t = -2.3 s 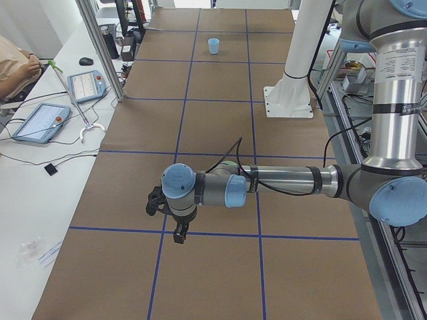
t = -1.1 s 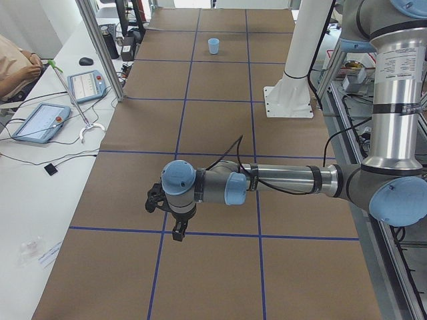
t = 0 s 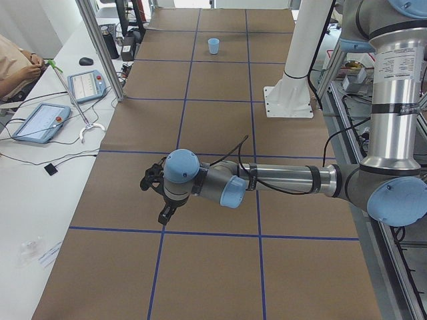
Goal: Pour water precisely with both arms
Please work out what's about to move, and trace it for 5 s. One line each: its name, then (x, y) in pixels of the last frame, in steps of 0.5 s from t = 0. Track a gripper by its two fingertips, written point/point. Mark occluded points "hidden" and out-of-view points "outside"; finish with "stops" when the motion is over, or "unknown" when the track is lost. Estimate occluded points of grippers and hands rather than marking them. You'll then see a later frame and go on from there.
pale green bowl: (227, 173) (227, 173) (227, 173) (227, 173) (227, 173) (227, 173) (227, 172) (226, 171) (221, 153) (212, 127) (205, 104)
robot's left gripper: (167, 217)/(180, 196) (169, 206)/(183, 186) (184, 197)/(194, 177) (201, 191)/(208, 173) (215, 189)/(222, 172) (221, 190)/(228, 174) (224, 188)/(227, 180) (225, 182)/(225, 182) (215, 159)/(215, 159) (204, 128)/(204, 128) (203, 107)/(203, 107)

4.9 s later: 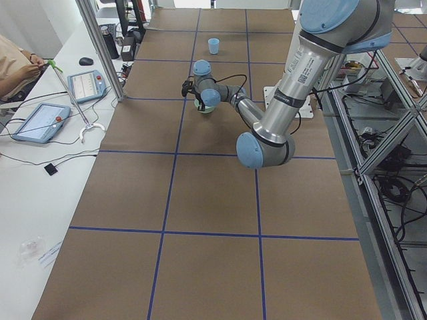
robot's left gripper: (203, 108)/(203, 108) (203, 103)/(203, 103) (202, 105)/(204, 98) (190, 108)/(195, 96) (172, 136)/(182, 124) (162, 181)/(175, 166) (167, 205)/(177, 185) (171, 212)/(180, 191) stops
robot's right gripper: (212, 6)/outside (212, 6)/outside (212, 5)/outside (210, 6)/(209, 0) (208, 8)/(208, 3) (211, 13)/(212, 9) (213, 26)/(216, 21) (217, 40)/(221, 34) (218, 46)/(222, 39) (216, 51)/(220, 43) (215, 52)/(219, 45)

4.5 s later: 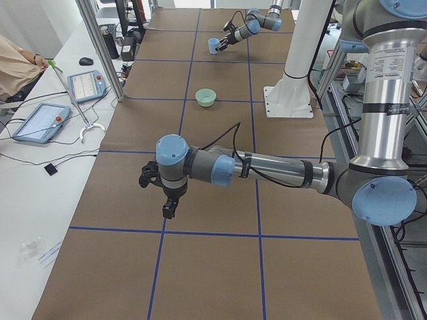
light blue cup: (213, 46) (213, 46) (213, 46) (213, 46) (212, 44) (209, 44) (205, 45) (200, 46) (203, 52) (206, 60) (206, 69)
robot's left gripper: (172, 215)/(181, 194) (172, 215)/(181, 194) (172, 215)/(181, 193) (171, 214)/(181, 193) (171, 214)/(181, 193) (173, 217)/(182, 195) (181, 228)/(188, 205) (185, 235)/(189, 211) stops
robot's right gripper: (216, 51)/(220, 44) (214, 52)/(219, 44) (213, 51)/(217, 43) (211, 51)/(216, 43) (209, 50)/(213, 44) (206, 48)/(209, 43) (199, 49)/(203, 43) (198, 54)/(199, 47) (204, 63)/(201, 56) (210, 70)/(202, 64) (211, 77)/(203, 73)

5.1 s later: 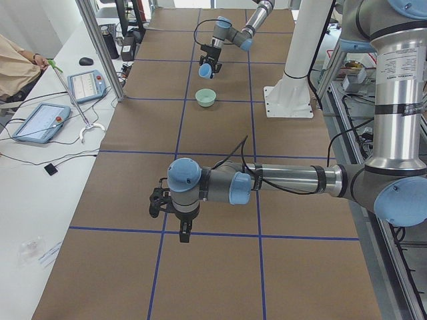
light blue cup: (206, 71) (205, 73) (204, 76) (205, 78) (207, 79) (209, 80) (211, 81) (212, 81) (213, 79) (213, 78) (209, 77)
robot's right gripper: (211, 79)/(203, 75) (210, 83)/(202, 78) (210, 85)/(203, 80) (213, 86)/(206, 81) (215, 85)/(208, 79) (217, 84)/(211, 77) (219, 88)/(212, 80) (222, 86)/(215, 79) (223, 84)/(216, 76) stops

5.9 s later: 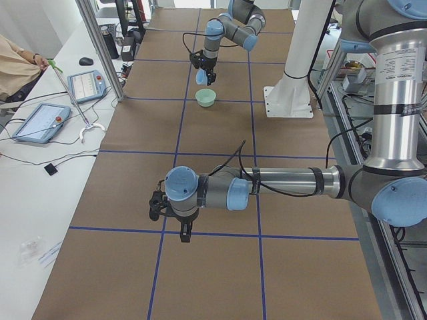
light blue cup: (202, 77) (201, 62) (200, 51) (203, 46) (205, 42) (206, 41) stops
robot's right gripper: (208, 83)/(204, 75) (205, 68)/(201, 60) (200, 58)/(199, 51) (200, 51)/(201, 44) (201, 49)/(203, 43) (204, 47)/(206, 41) (205, 46)/(208, 40) (205, 45)/(208, 37) (202, 37)/(205, 30) (200, 32)/(204, 24) (197, 27)/(200, 19)

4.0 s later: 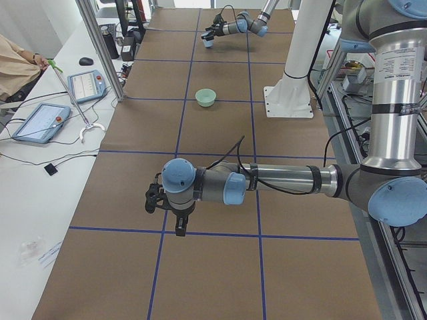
robot's left gripper: (183, 230)/(187, 206) (183, 230)/(187, 206) (182, 229)/(186, 205) (175, 214)/(180, 191) (162, 182)/(168, 161) (164, 145)/(167, 127) (175, 122)/(180, 108) (193, 114)/(195, 101) (202, 109)/(202, 97) (206, 110)/(205, 100) (207, 106)/(207, 103)
robot's right gripper: (202, 38)/(206, 31) (200, 32)/(204, 25) (197, 28)/(200, 20) (199, 17)/(199, 9) (204, 0)/outside outside outside outside stops

